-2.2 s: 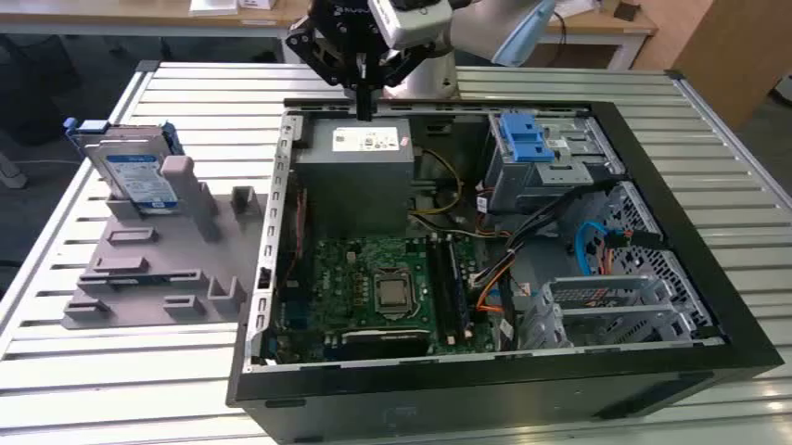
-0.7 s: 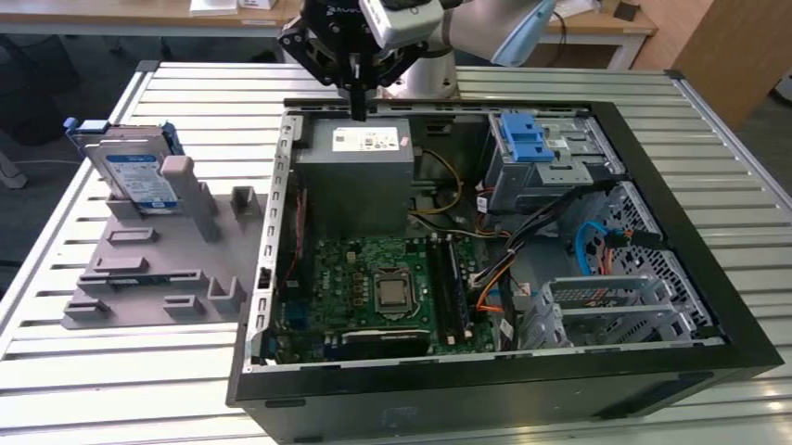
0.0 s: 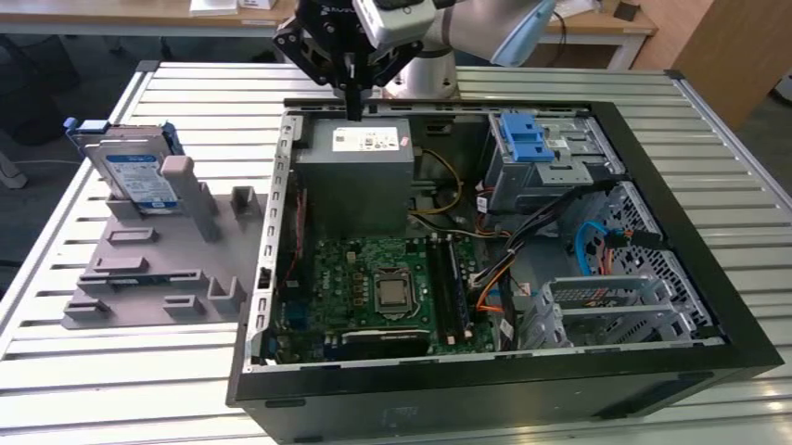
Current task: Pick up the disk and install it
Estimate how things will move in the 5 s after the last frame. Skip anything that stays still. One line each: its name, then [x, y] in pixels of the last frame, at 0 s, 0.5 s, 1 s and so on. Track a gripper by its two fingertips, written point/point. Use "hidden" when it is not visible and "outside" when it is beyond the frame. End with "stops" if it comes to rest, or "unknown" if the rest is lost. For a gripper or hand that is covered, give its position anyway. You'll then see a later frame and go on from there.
gripper: [357, 118]/[357, 118] [356, 116]/[355, 116] [353, 115]/[352, 115] [349, 115]/[348, 115] [345, 114]/[344, 114] [341, 113]/[340, 113] [337, 112]/[337, 112] [334, 112]/[334, 112] [331, 111]/[330, 111] stops

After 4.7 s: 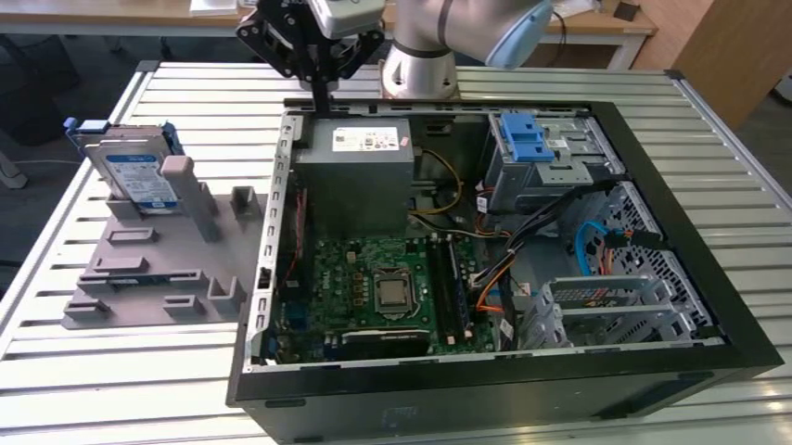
gripper: [327, 111]/[326, 111] [324, 110]/[323, 110] [321, 110]/[320, 110] [317, 109]/[317, 109] [314, 108]/[313, 108] [310, 108]/[310, 108] [307, 107]/[306, 107] [302, 107]/[302, 107] [299, 106]/[298, 106] [295, 105]/[295, 105] [291, 105]/[290, 105]

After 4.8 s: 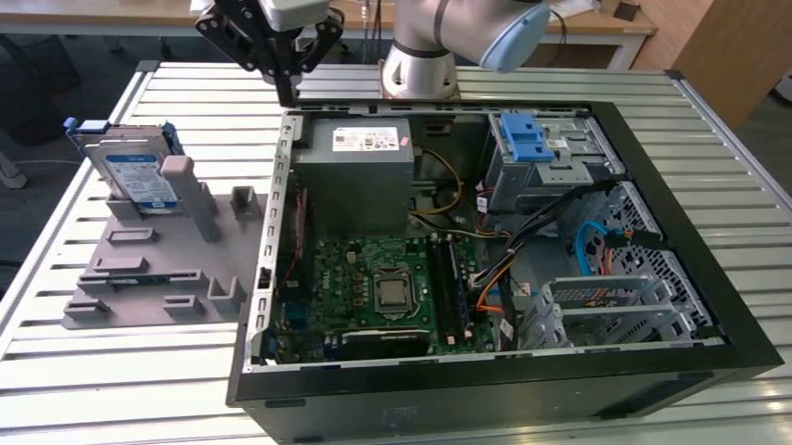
gripper: [293, 105]/[292, 105] [287, 104]/[287, 104] [282, 104]/[281, 104] [276, 104]/[275, 104] [270, 104]/[269, 104] [262, 104]/[261, 104] [254, 105]/[253, 105] [246, 105]/[245, 105] [238, 104]/[237, 104] [230, 104]/[230, 104] [223, 105]/[223, 104]

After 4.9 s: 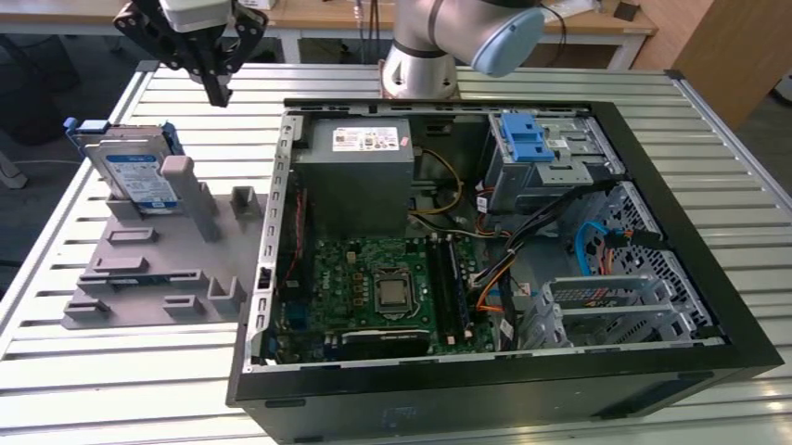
gripper: [225, 104]/[224, 104] [218, 105]/[217, 105] [211, 105]/[210, 105] [204, 105]/[203, 105] [195, 104]/[194, 104] [187, 104]/[186, 104] [178, 104]/[177, 104] [167, 104]/[166, 104] [159, 105]/[158, 105] [151, 106]/[151, 106] [144, 106]/[143, 106]

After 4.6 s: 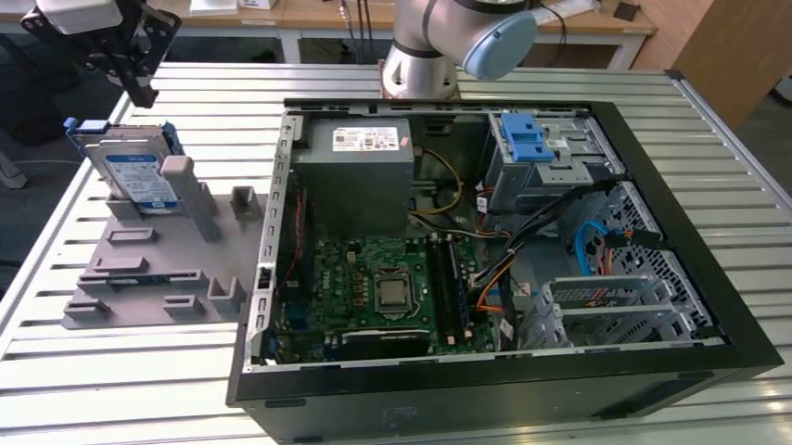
gripper: [150, 106]/[149, 106] [143, 106]/[142, 106] [135, 108]/[134, 108] [126, 108]/[126, 108] [117, 109]/[117, 109] [109, 110]/[109, 110] [103, 110]/[102, 110] [99, 111]/[99, 111] stops

